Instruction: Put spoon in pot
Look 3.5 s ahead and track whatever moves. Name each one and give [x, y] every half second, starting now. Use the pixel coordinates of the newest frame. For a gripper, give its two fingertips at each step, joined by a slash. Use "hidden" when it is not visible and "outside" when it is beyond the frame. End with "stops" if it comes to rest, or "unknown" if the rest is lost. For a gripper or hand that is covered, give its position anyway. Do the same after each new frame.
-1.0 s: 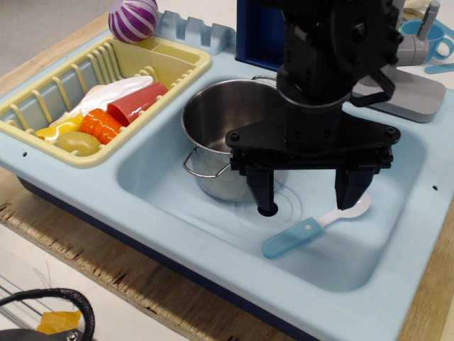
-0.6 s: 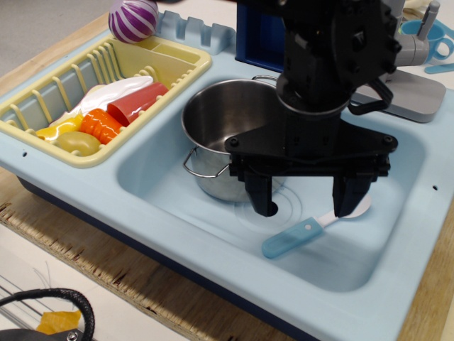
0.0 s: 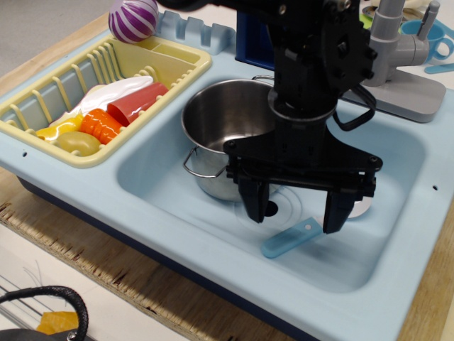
white spoon with blue handle: [316, 226] [317, 226] [317, 227] [296, 214] [295, 211] [321, 222] [306, 183] [257, 112]
black gripper: [258, 221]/[329, 232] [256, 242]/[325, 252] [260, 246]/[326, 257] [275, 234]/[315, 241] [280, 231]/[306, 236] [300, 244]/[332, 253] [281, 209]/[319, 219] [233, 139]/[270, 148]

